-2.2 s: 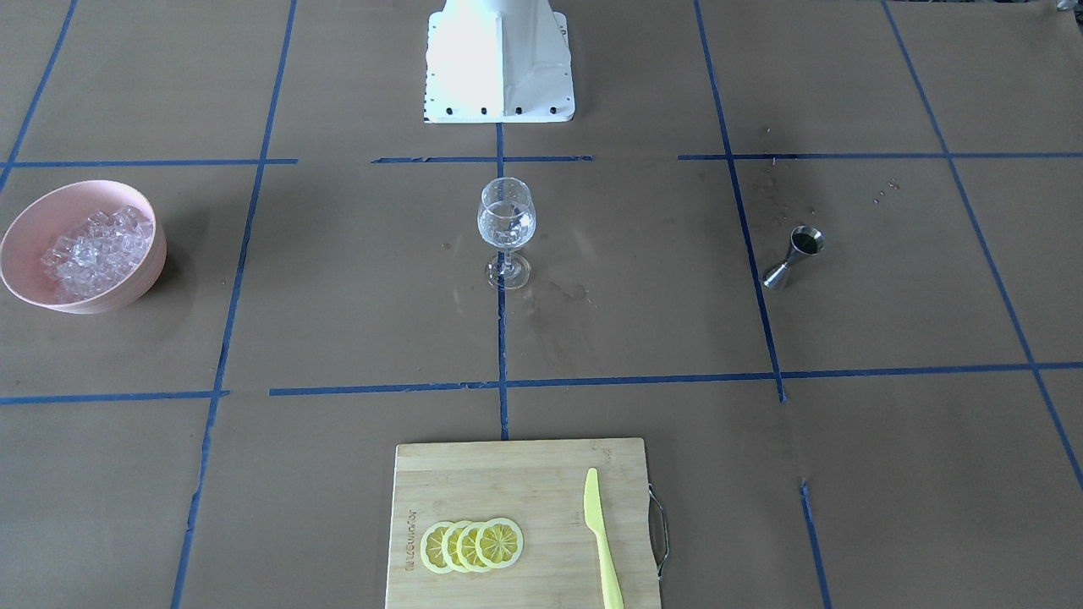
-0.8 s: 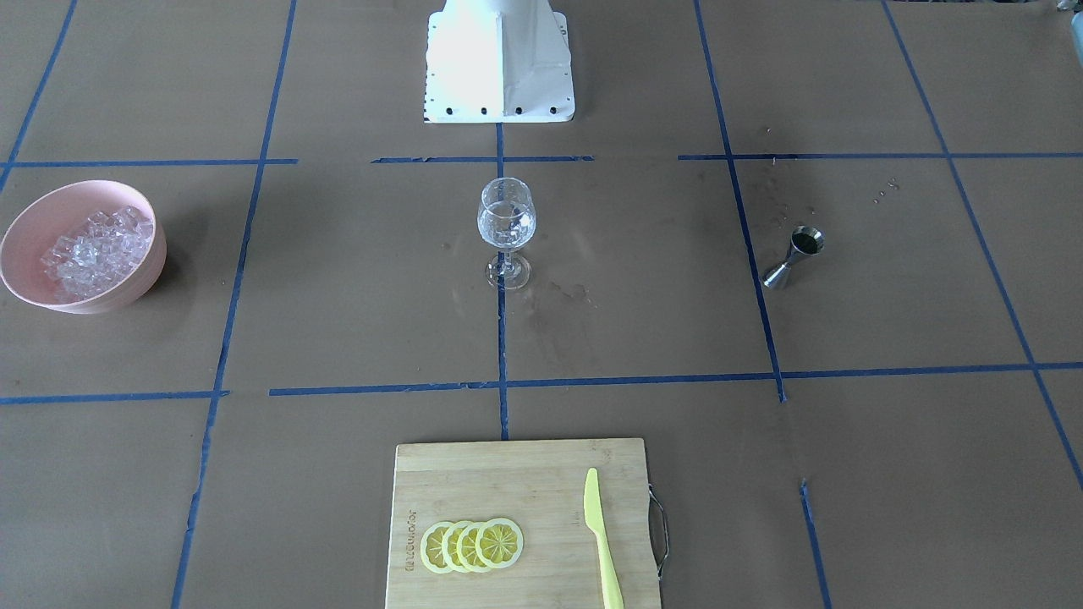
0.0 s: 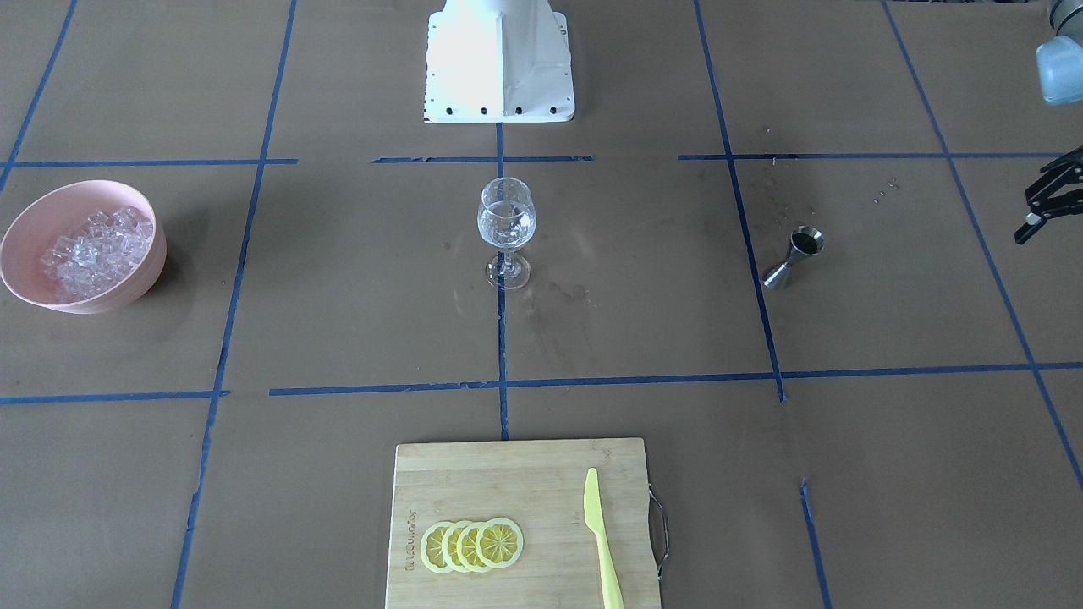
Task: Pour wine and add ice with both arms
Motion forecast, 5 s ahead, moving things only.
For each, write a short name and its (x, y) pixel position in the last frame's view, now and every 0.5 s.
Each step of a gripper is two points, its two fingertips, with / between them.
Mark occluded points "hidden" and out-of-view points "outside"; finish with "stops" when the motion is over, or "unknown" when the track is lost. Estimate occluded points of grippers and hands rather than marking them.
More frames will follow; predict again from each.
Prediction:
robot's left gripper: outside/(1013, 242) (928, 278)/(868, 248) (861, 243)/(803, 220) (853, 231)/(792, 217) (843, 227)/(784, 218) (832, 237)/(775, 231) (819, 257)/(765, 254) (809, 265)/(766, 263) (806, 268)/(770, 267) stops

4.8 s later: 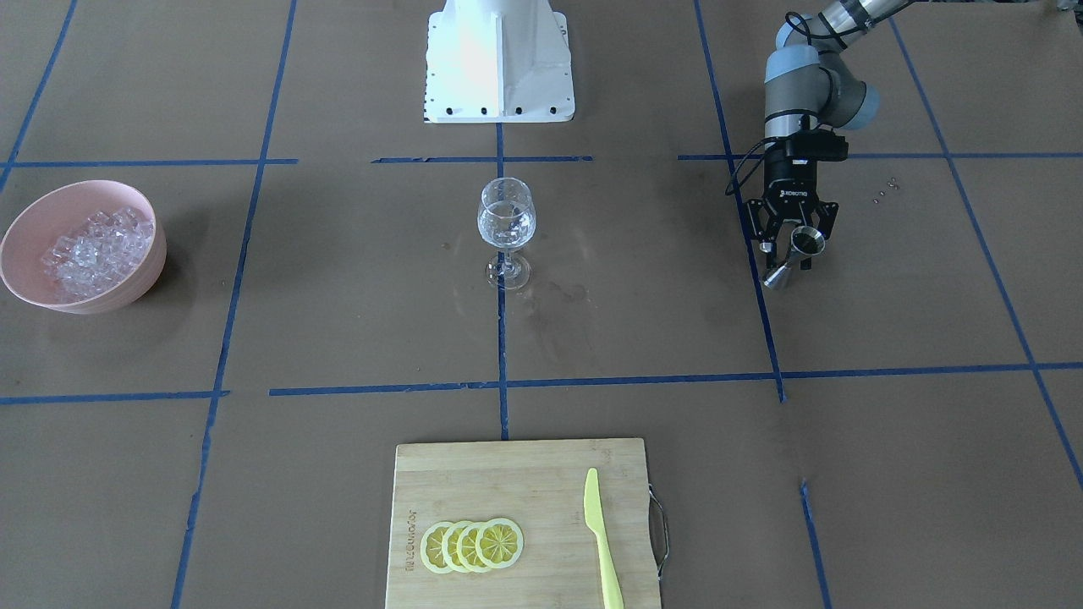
steel jigger: (794, 255) (794, 255) (794, 255) (793, 255) (787, 251) (745, 230) (708, 214) (680, 202) (651, 191) (622, 189) (593, 194)
robot's left gripper: (805, 270)/(773, 269) (808, 271)/(773, 270) (804, 272)/(776, 271) (798, 274)/(786, 274) (794, 270)/(781, 269) (741, 251)/(727, 248) (694, 225)/(679, 221) (661, 212)/(645, 208) (646, 207)/(629, 204) (620, 209)/(604, 205) (598, 216)/(584, 214)

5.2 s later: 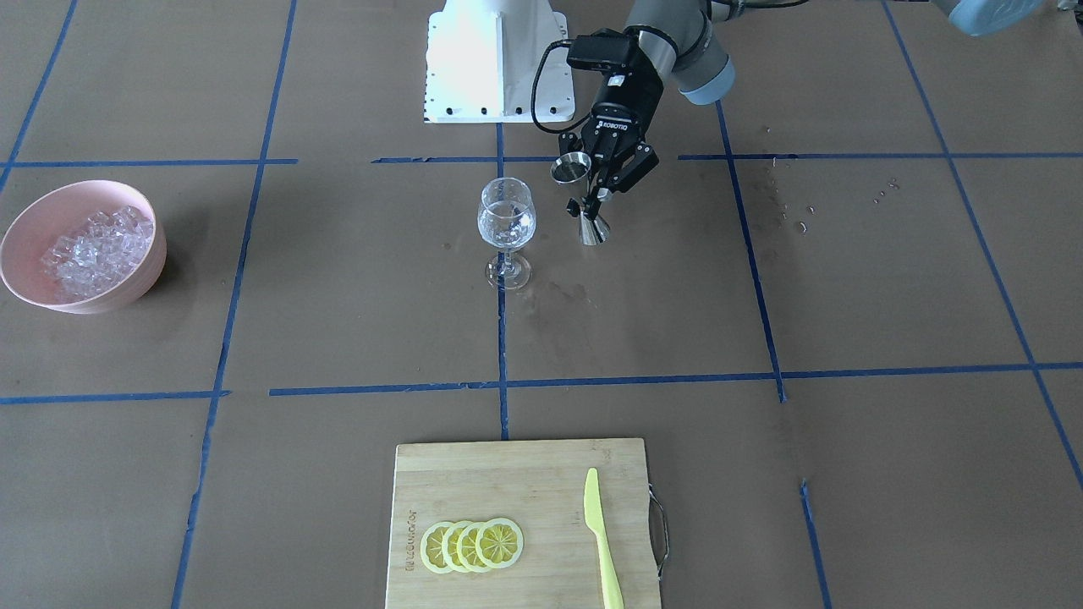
steel jigger: (582, 196) (571, 199) (563, 201) (563, 201) (563, 204) (562, 206) (558, 205) (549, 203) (558, 203) (593, 208) (628, 213)
robot's left gripper: (583, 218)/(570, 215) (566, 224)/(555, 219) (566, 223)/(557, 217) (569, 222)/(562, 217) (558, 225)/(552, 220) (565, 228)/(562, 224) (561, 224)/(562, 220) (553, 220)/(557, 215) (545, 218)/(552, 213) (577, 225)/(581, 220) (628, 231)/(625, 227)

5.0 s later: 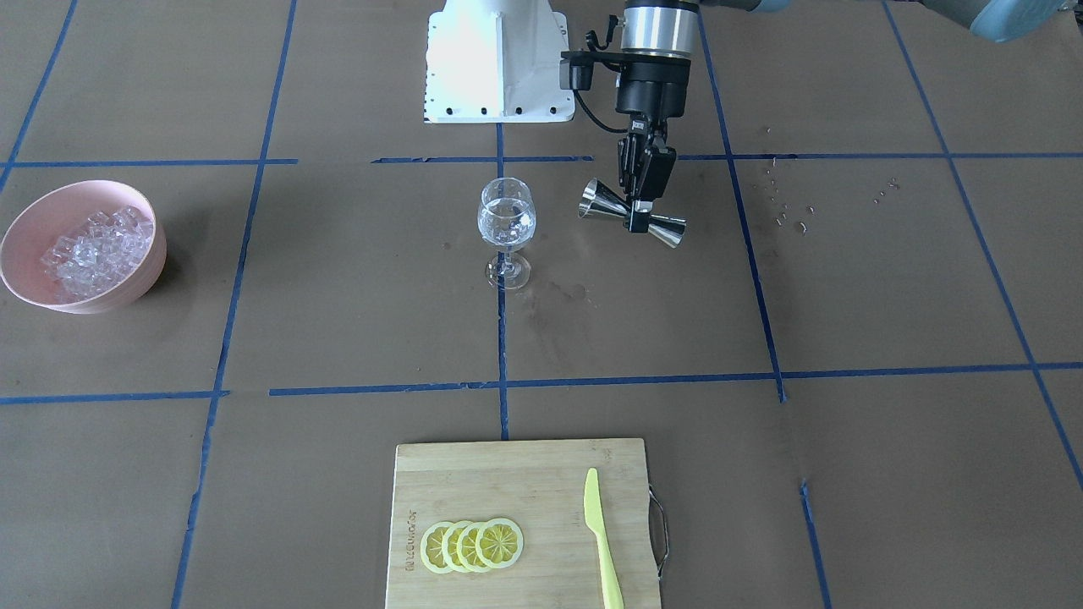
steel jigger: (631, 213) (677, 217) (724, 222) (797, 243) (831, 248) (862, 251) (870, 250) (867, 246) (864, 242) (863, 233) (860, 224)
robot's left gripper: (633, 232)/(629, 228) (693, 240)/(683, 237) (738, 243)/(724, 240) (790, 258)/(775, 257) (869, 265)/(856, 263) (876, 268)/(863, 267) (862, 263)/(849, 262) (859, 261)/(847, 260) (864, 255)/(852, 254) (863, 247)/(851, 246) (861, 241)/(849, 240)

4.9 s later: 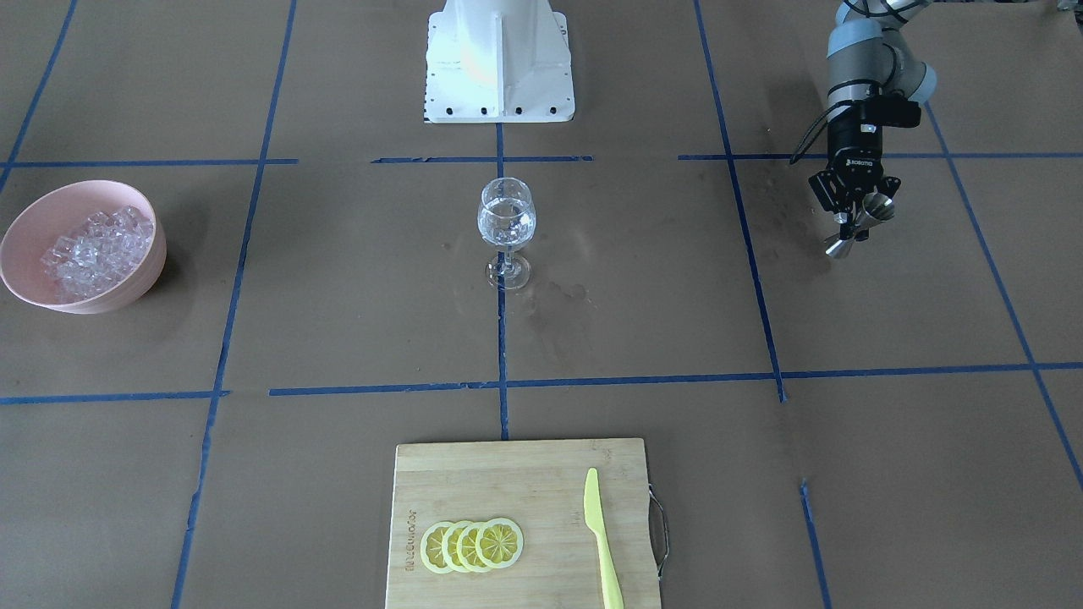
steel jigger: (861, 225) (855, 221) (849, 217) (843, 213) stops
robot's left gripper: (861, 242)/(849, 241) (860, 237)/(848, 236) (852, 232)/(840, 231) (844, 229)/(831, 228) (842, 229)/(828, 227) (844, 228)/(819, 225) (865, 220)/(814, 211) (862, 212)/(812, 198) (904, 193)/(853, 175) (960, 197)/(904, 181) (1001, 214)/(942, 195)
robot's right gripper: outside outside outside outside outside outside outside outside outside outside (21, 262)/outside

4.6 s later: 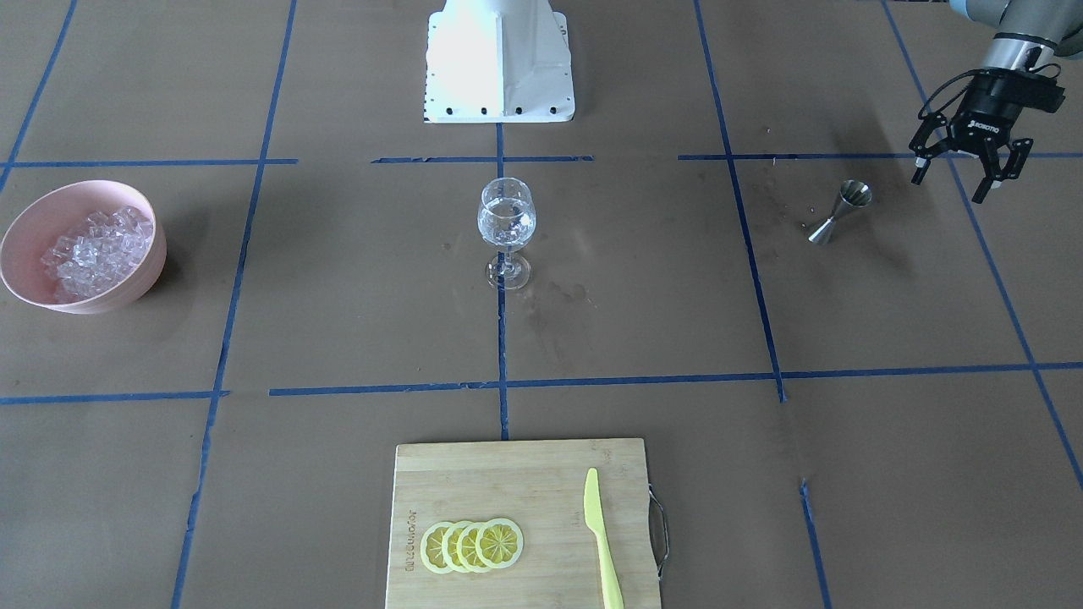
clear ice cube: (98, 242) (98, 242) (98, 242) (98, 242) (101, 235) (106, 225) (151, 215) (259, 208) (429, 191) (509, 190) (508, 202)
robot's left gripper: (969, 200)/(913, 184) (1014, 218)/(954, 198) (1029, 232)/(968, 211) (1028, 235)/(967, 214) (1028, 236)/(967, 214) (1028, 236)/(967, 215) (1042, 228)/(981, 209) (1069, 245)/(1006, 229) (1077, 254)/(1013, 237) stops
robot's right gripper: outside (44, 260)/outside (120, 260)/(54, 277) (114, 251)/(61, 263) (98, 250)/(81, 254) (96, 228)/(78, 233) (161, 219)/(144, 224) (341, 202)/(326, 206) (503, 186)/(486, 188) (531, 188)/(512, 189) (546, 172)/(483, 179)

